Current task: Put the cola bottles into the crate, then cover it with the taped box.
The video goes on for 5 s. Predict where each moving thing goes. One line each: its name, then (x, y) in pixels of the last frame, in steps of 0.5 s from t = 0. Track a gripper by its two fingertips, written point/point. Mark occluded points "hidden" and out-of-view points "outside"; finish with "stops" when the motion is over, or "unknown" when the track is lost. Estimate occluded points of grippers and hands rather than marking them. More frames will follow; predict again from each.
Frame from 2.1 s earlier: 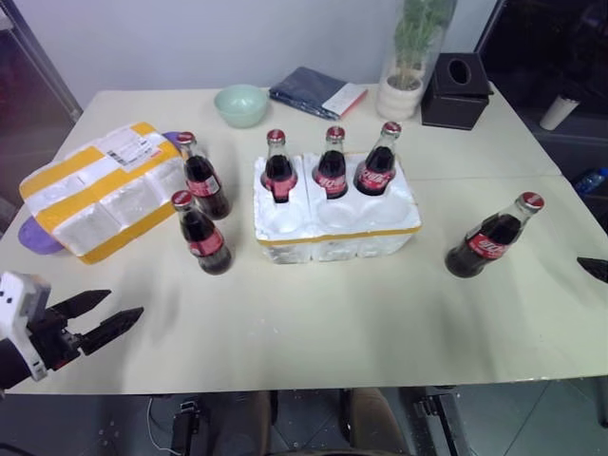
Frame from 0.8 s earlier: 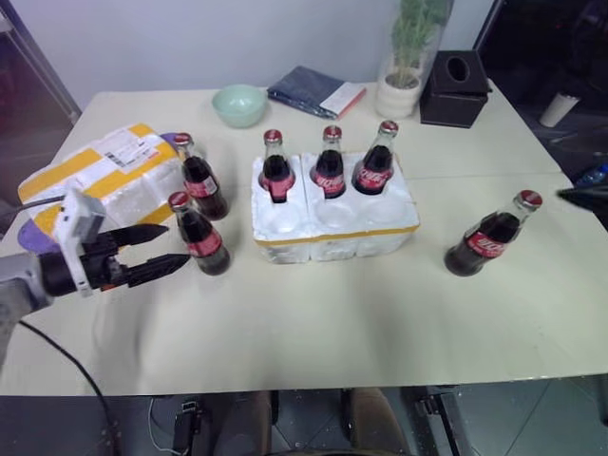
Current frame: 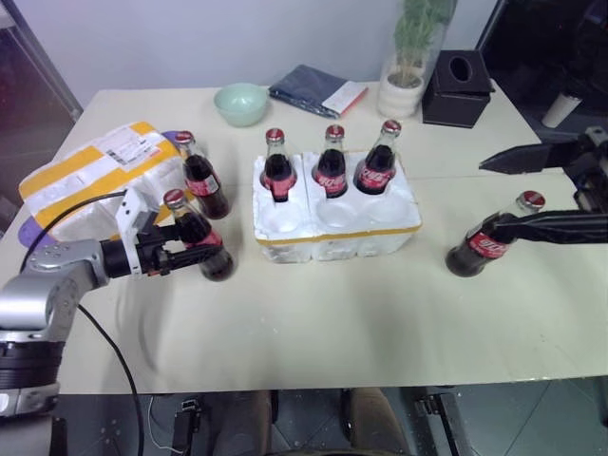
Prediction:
glass cola bottle: (200, 238) (254, 149) (335, 178) (339, 203) stops
glass cola bottle: (203, 179) (203, 179) (203, 179) (203, 179) (203, 179) (203, 178) (203, 177) (193, 158) (229, 137) (279, 191) (286, 205)
left gripper: (201, 228)/(222, 247) (258, 139)/(279, 172) (341, 172)/(354, 202) (320, 190)/(333, 225) (204, 176)/(237, 207) (185, 170)/(216, 188) (191, 167)/(225, 181) (193, 148)/(224, 163) (244, 134)/(264, 157) (295, 175)/(308, 210) (291, 191)/(295, 238)
right gripper: (478, 167)/(492, 226) (478, 172)/(484, 229) (490, 170)/(487, 226) (472, 177)/(468, 229) (465, 173)/(461, 222) (459, 163)/(456, 213) (458, 163)/(453, 210) (459, 163)/(452, 210) (459, 170)/(452, 217) (466, 180)/(453, 223) (503, 221)/(480, 256)

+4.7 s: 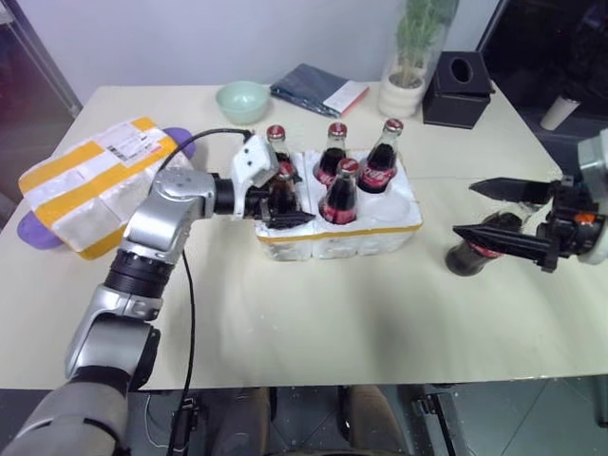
glass cola bottle: (283, 204) (288, 205) (285, 206) (282, 206) (278, 206) (275, 205) (275, 206) (270, 208) (269, 209) (275, 208) (282, 207)
glass cola bottle: (491, 237) (491, 237) (491, 237) (491, 237) (507, 205) (476, 173) (402, 169) (387, 187) (378, 197) (384, 198) (391, 200)
white foam box with yellow tape: (108, 192) (116, 188) (116, 187) (110, 191) (104, 192) (101, 192) (100, 192) (96, 195) (96, 196) (103, 192) (113, 187)
left gripper: (302, 178)/(315, 217) (283, 200)/(281, 252) (300, 205)/(297, 256) (304, 201)/(305, 251) (296, 188)/(301, 236) (287, 180)/(296, 226) (263, 174)/(277, 220) (176, 155)/(206, 200) (69, 199)/(110, 236) (37, 218)/(56, 248) (47, 211)/(55, 232)
right gripper: (468, 187)/(452, 228) (525, 244)/(498, 276) (531, 248)/(492, 261) (502, 231)/(465, 242) (500, 196)/(467, 205) (461, 168)/(430, 177) (403, 160)/(377, 176) (456, 140)/(439, 170) (489, 147)/(480, 184) (485, 146)/(474, 185) (496, 149)/(485, 195)

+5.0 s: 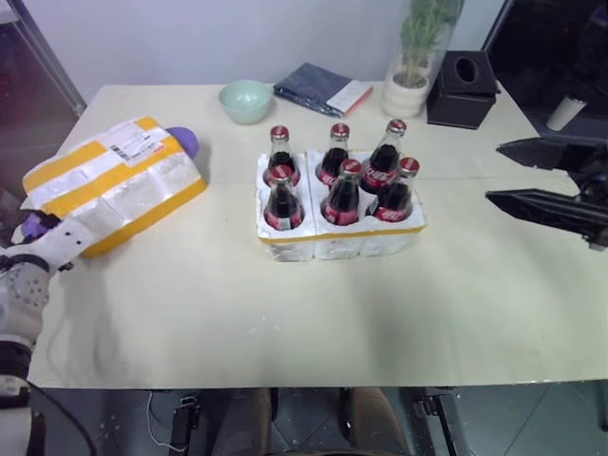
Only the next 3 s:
white foam box with yellow tape: (113, 187) (104, 165) (140, 74) (226, 105) (311, 135) (347, 159) (348, 167)
left gripper: (47, 211)/(55, 232) (49, 196)/(58, 211) (46, 106)/(53, 123) (129, 110)/(133, 127) (212, 114)/(213, 131) (210, 184)/(213, 216) (185, 199)/(194, 237)
right gripper: (496, 149)/(485, 195) (507, 147)/(492, 192) (518, 160)/(499, 201) (512, 166)/(492, 205) (507, 171)/(486, 208) (502, 176)/(482, 210) (499, 177)/(480, 212)

